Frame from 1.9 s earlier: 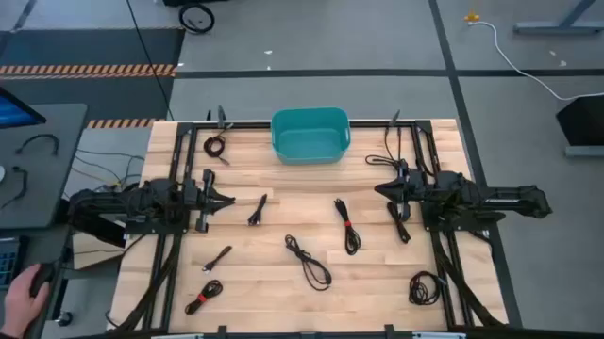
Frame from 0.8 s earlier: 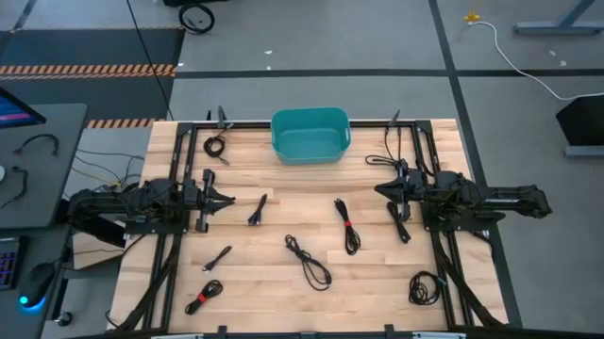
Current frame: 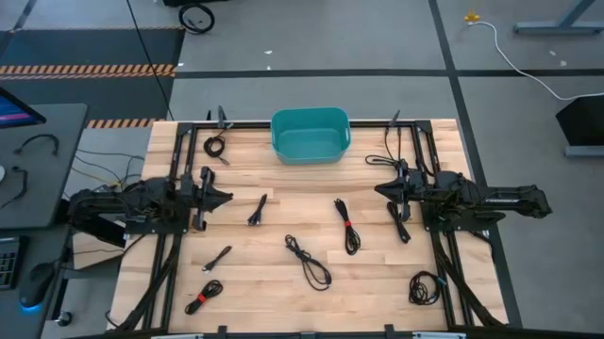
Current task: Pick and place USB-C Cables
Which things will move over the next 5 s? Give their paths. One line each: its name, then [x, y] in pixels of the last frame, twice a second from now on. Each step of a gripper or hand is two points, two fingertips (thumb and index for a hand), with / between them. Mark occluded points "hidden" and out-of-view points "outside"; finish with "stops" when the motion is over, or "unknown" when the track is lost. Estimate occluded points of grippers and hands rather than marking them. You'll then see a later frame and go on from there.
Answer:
short black bundled cable: [257, 210] [257, 210] [257, 210] [263, 201] [294, 157] [319, 134] [327, 141] stops
robot's left gripper: [232, 196]/[232, 198] [247, 197]/[248, 198] [257, 200]/[266, 209] [269, 197]/[270, 199] [321, 111]/[322, 111] [330, 123]/[331, 123] [327, 120]/[334, 125] [238, 119]/[248, 127] [211, 139]/[226, 146] [214, 146]/[223, 148] [228, 154]/[228, 154]

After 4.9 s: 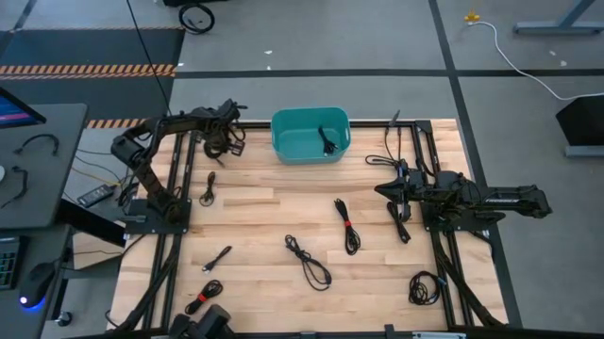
round coiled black cable: [214, 149] [236, 137] [302, 121] [296, 139] stops
human hand: outside outside outside [261, 337]/[267, 325] [246, 337]/[250, 325] outside outside outside outside outside outside
robot's left gripper: [225, 150]/[225, 151] [245, 134]/[245, 135] [306, 127]/[306, 128] [292, 134]/[292, 136] [276, 109]/[277, 119] [248, 124]/[253, 132] [240, 145]/[247, 151] [300, 202]/[300, 210] [345, 221]/[338, 232] [355, 212]/[347, 223] [346, 213]/[341, 220]

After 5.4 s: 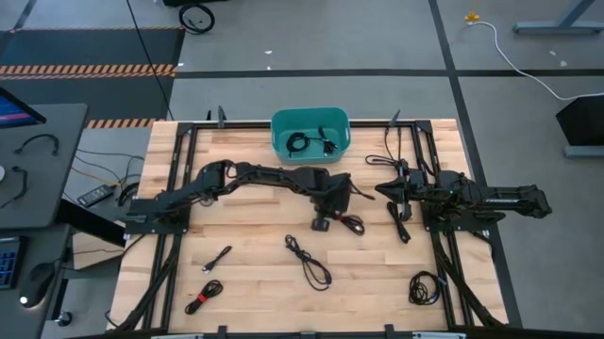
long black cable with red strap: [342, 218] [329, 185] [315, 137] [309, 138] stops
loosely looped black cable: [309, 263] [309, 263] [309, 263] [309, 263] [309, 263] [309, 263] [309, 263] [309, 263] [309, 263] [309, 262] [308, 250]
robot's left gripper: [333, 214]/[333, 216] [330, 189]/[330, 191] [313, 133]/[315, 135] [307, 136]/[309, 137] [304, 138]/[307, 138] [304, 141]/[313, 144] [303, 149]/[310, 163] [300, 239]/[296, 253] [312, 263]/[303, 275] [314, 249]/[304, 263] [307, 255]/[305, 259]

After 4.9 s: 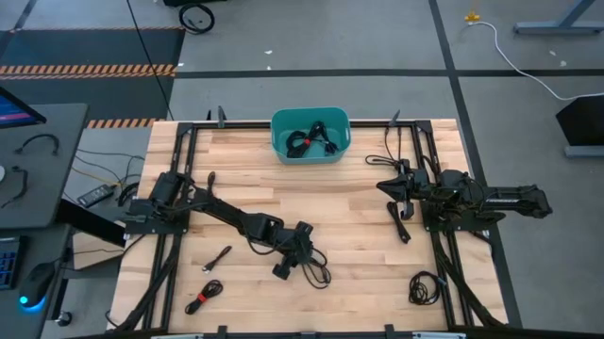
loosely looped black cable: [309, 261] [303, 207] [298, 153] [303, 133] [297, 134] stops
robot's left gripper: [308, 254]/[305, 260] [317, 237]/[317, 239] [315, 142]/[316, 143] [302, 131]/[304, 131] [292, 129]/[296, 130] [293, 113]/[305, 117] [294, 144]/[297, 149] [295, 141]/[296, 142] [307, 134]/[307, 134] [305, 150]/[305, 151] [304, 139]/[304, 139]

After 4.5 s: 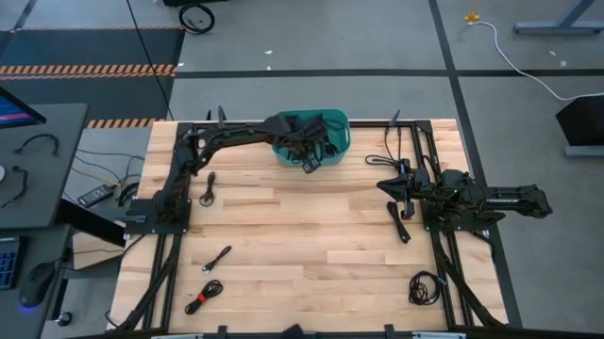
slim black bundled cable: [398, 222] [398, 222] [398, 222] [398, 222] [398, 222] [398, 222] [398, 222] [393, 222] [381, 223] [331, 157] [319, 141]
robot's left gripper: [305, 150]/[305, 151] [304, 139]/[304, 139] [319, 159]/[320, 159] [315, 212]/[315, 212] [287, 217]/[287, 218] stops
robot's right gripper: [377, 184]/[376, 183] [377, 184]/[376, 183] [377, 184]/[377, 183] [377, 184]/[377, 182] [393, 169]/[392, 168] [371, 201]/[371, 201] [394, 222]/[399, 218] [393, 219]/[403, 214] [388, 222]/[391, 221] [316, 135]/[318, 134] [320, 128]/[323, 128]

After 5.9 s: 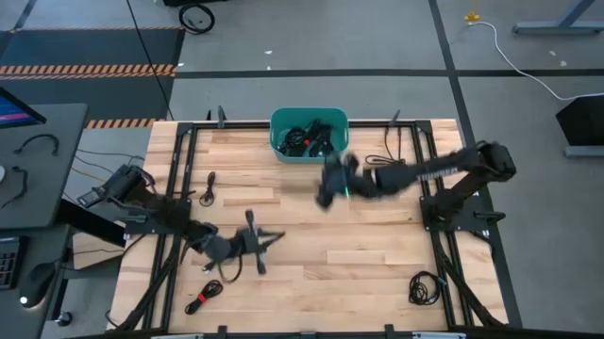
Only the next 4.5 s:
black cable with red strap: [204, 297] [204, 297] hidden [204, 297] [217, 291] [262, 241] [297, 166] [288, 138] stops
robot's left gripper: [285, 235]/[285, 235] [270, 262]/[270, 265] [203, 293]/[213, 304] [190, 298]/[204, 306] [204, 296]/[208, 299] [279, 254]/[282, 256] [299, 136]/[302, 137] [288, 124]/[292, 125] [276, 117]/[288, 120] [257, 135]/[265, 142]
robot's right gripper: [315, 183]/[323, 172] [331, 241]/[336, 229] [340, 231]/[347, 219] [341, 226]/[348, 215] [341, 228]/[347, 217] [349, 244]/[354, 232] stops

